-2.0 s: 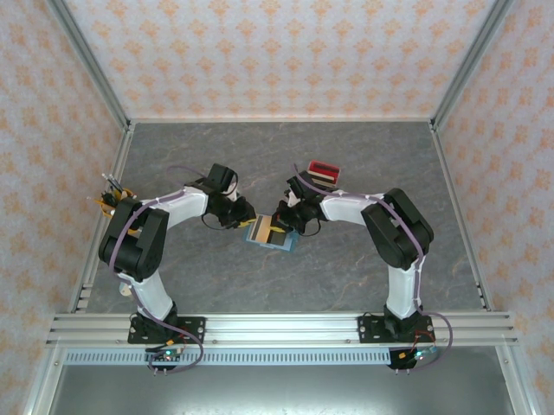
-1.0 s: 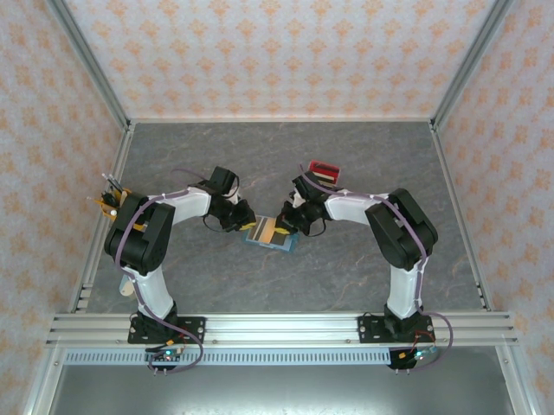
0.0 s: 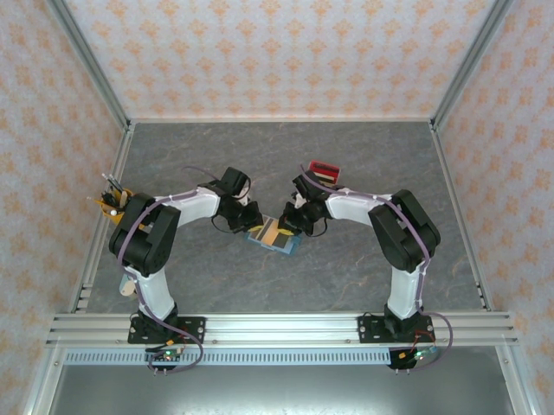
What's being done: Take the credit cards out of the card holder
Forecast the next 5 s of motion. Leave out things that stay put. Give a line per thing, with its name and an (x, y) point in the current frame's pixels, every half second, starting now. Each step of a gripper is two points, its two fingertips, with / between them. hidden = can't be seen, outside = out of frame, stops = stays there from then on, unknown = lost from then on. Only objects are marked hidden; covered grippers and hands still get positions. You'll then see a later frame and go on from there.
gold card with black stripe: (269, 231) (270, 231) (270, 230) (269, 228) (283, 209) (298, 186) (317, 159) (328, 169) (325, 172) (323, 176) (320, 179)
robot's left gripper: (260, 227)/(262, 227) (260, 227)/(261, 227) (260, 228)/(261, 227) (259, 227)/(261, 226) (253, 225)/(259, 222) (233, 216)/(248, 207) (198, 210)/(227, 199) (191, 209)/(221, 199) (193, 210)/(223, 201) (195, 211)/(224, 201) (199, 215)/(228, 204)
robot's right gripper: (279, 230)/(281, 231) (277, 228)/(282, 232) (273, 224)/(277, 228) (277, 225)/(277, 225) (287, 216)/(287, 216) (303, 178)/(303, 178) (321, 148)/(322, 148) (326, 163)/(326, 163) (323, 168)/(323, 168) (321, 171)/(323, 168) (320, 162)/(325, 158)

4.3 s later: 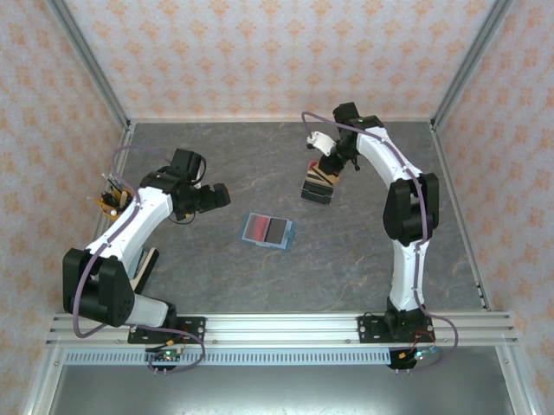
plain black card: (275, 231) (275, 231) (275, 231) (275, 231) (275, 231) (274, 230) (274, 230) (274, 230) (268, 228) (252, 220) (255, 199)
robot's left gripper: (194, 211)/(223, 201) (196, 211)/(225, 202) (210, 222)/(236, 211) (243, 228)/(262, 220) (259, 227)/(266, 224) (262, 230)/(268, 228) (264, 230)/(270, 227) (264, 229)/(268, 227) (264, 227)/(264, 227) (245, 219)/(246, 219) (247, 198)/(247, 198)
robot's right gripper: (322, 170)/(323, 169) (320, 169)/(323, 166) (309, 168)/(319, 168) (283, 215)/(291, 218) (280, 225)/(285, 228) (279, 226)/(285, 229) (279, 227)/(285, 229) (280, 227)/(284, 229) (280, 227)/(285, 229) (278, 224)/(285, 227) (270, 189)/(281, 200)

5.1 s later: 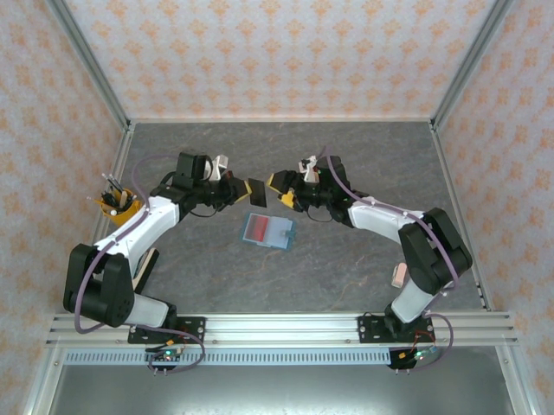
plain black card: (257, 193) (262, 184) (277, 177) (319, 171) (324, 171) (322, 184) (321, 186) (320, 187) (319, 188) hidden (319, 188)
robot's left gripper: (250, 192)/(250, 191) (255, 183)/(255, 183) (239, 191)/(248, 184) (192, 203)/(223, 196) (188, 203)/(219, 197) (188, 203)/(219, 198) (189, 204)/(220, 199) (189, 204)/(220, 199) (196, 210)/(226, 203) (220, 219)/(247, 209) (234, 223)/(257, 214)
robot's right gripper: (268, 184)/(278, 196) (265, 176)/(268, 184) (271, 179)/(271, 179) (327, 167)/(327, 167) (323, 167)/(323, 167) (319, 184)/(319, 184) (317, 183)/(317, 182) (316, 185)/(318, 180) (310, 175)/(318, 172) (285, 210)/(295, 213) (284, 224)/(292, 226)

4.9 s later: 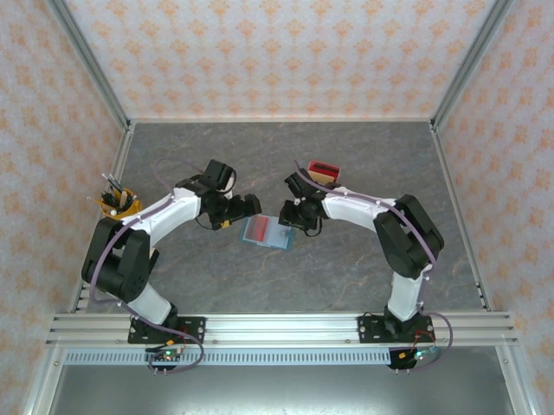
red VIP card: (256, 228) (256, 228) (258, 228) (259, 228) (259, 228) (260, 229) (262, 229) (265, 229) (270, 230) (275, 231) (276, 231)
robot's left gripper: (232, 223)/(257, 213) (241, 228)/(257, 221) (245, 232)/(257, 227) (246, 232)/(260, 227) (247, 232)/(262, 228) (248, 232)/(263, 230) (253, 234)/(266, 232) (261, 227)/(273, 225) (273, 229)/(283, 226) (269, 226)/(275, 224) (253, 224)/(259, 221)
robot's right gripper: (284, 222)/(293, 225) (284, 223)/(290, 224) (285, 223)/(289, 224) (285, 223)/(289, 224) (285, 223)/(289, 224) (284, 223)/(289, 224) (284, 223)/(289, 224) (284, 223)/(289, 224) (296, 214)/(304, 217) (294, 211)/(301, 214) (279, 222)/(284, 222)

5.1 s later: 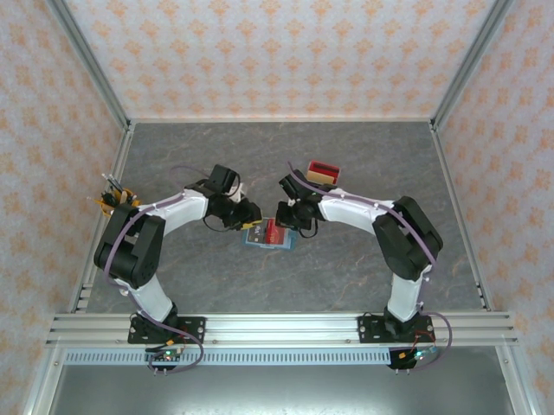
red VIP card: (276, 231) (275, 231) (274, 231) (274, 231) (267, 226) (258, 207) (261, 190) (263, 184) (280, 172) (319, 149) (326, 152)
robot's left gripper: (255, 224)/(261, 221) (263, 229)/(269, 225) (265, 231)/(271, 227) (267, 231)/(271, 229) (264, 227)/(264, 227) (251, 208)/(251, 208) (257, 188)/(257, 188) (258, 182)/(258, 182) (240, 195)/(253, 185) (205, 205)/(234, 198) (196, 205)/(227, 201)
robot's right gripper: (279, 224)/(284, 225) (281, 229)/(285, 229) (281, 229)/(285, 230) (282, 229)/(286, 229) (283, 228)/(286, 229) (276, 207)/(286, 211) (270, 180)/(279, 190) (269, 180)/(272, 184) (276, 176)/(277, 176) (327, 147)/(327, 147) (329, 153)/(329, 153)

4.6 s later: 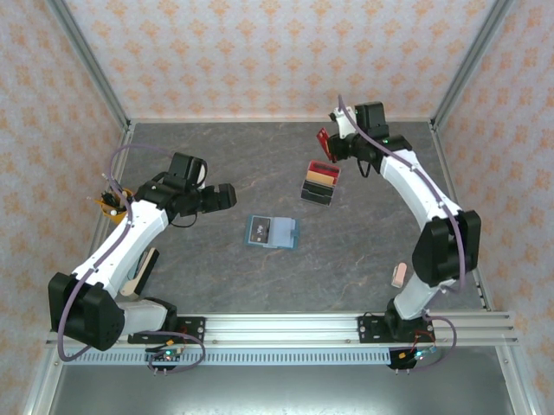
blue card holder: (272, 233) (272, 233) (272, 233) (272, 233) (272, 233) (272, 233) (273, 233) (276, 233) (282, 233) stops
red VIP card: (326, 144) (325, 154) (324, 164) (324, 170) stops
black VIP card: (260, 230) (260, 230) (260, 230) (260, 230) (260, 230) (260, 230) (260, 230) (264, 231) (269, 233) stops
robot's left gripper: (200, 204)/(231, 198) (196, 206)/(227, 201) (199, 210)/(229, 206) (201, 211)/(231, 207) (213, 216)/(241, 209) (241, 223)/(261, 216) (250, 227)/(259, 224) (253, 227)/(257, 226) (260, 232)/(262, 231) stops
robot's right gripper: (329, 144)/(329, 144) (329, 157)/(329, 156) (327, 167)/(327, 167) (325, 166)/(328, 160) (315, 162)/(323, 159) (286, 211)/(296, 214) (282, 212)/(292, 216) (281, 219)/(289, 222) (280, 225)/(284, 227) (280, 228)/(283, 229) (278, 229)/(281, 230)

